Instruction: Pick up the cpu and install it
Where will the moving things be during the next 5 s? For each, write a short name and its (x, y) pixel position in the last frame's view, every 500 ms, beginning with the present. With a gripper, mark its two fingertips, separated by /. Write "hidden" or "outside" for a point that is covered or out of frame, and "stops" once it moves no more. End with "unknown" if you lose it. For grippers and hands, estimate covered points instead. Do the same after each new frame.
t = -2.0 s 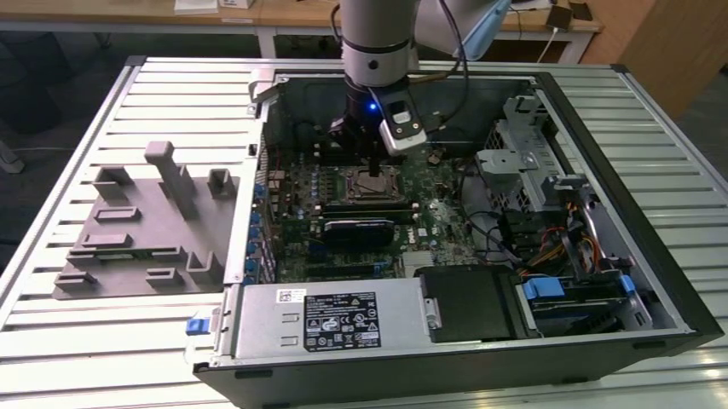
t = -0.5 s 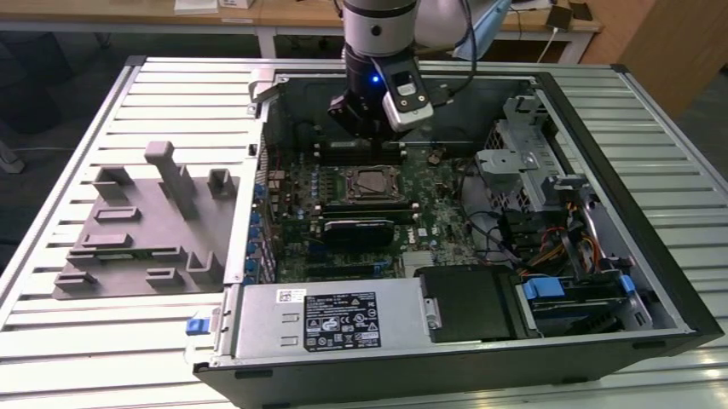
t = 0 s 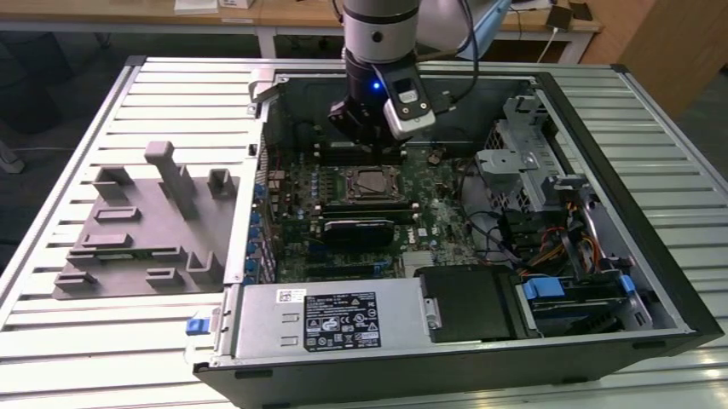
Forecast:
gripper: (377, 167)/(376, 167) (377, 172)/(377, 172) (378, 177)/(377, 177) (376, 180)/(376, 180) (374, 182)/(374, 182) (372, 185)/(372, 185) (370, 188)/(370, 188) (368, 190)/(368, 190) (367, 192)/(366, 192) stops

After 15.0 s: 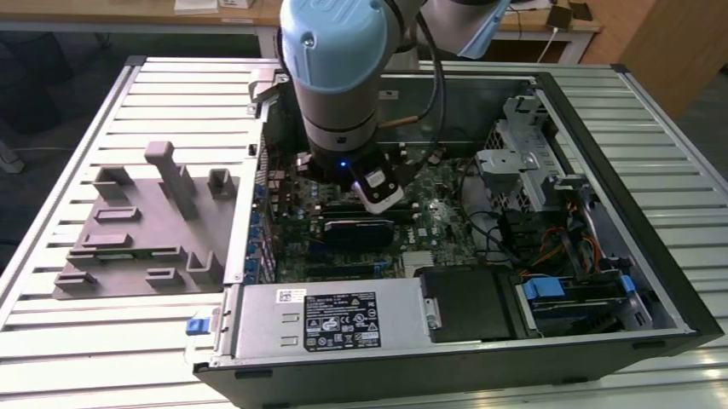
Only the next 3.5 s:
gripper: (347, 192)/(346, 192) (348, 188)/(347, 188) (352, 192)/(352, 192) (360, 195)/(359, 195) (368, 194)/(368, 194) (371, 188)/(371, 188) (372, 182)/(372, 182) (375, 180)/(374, 180)

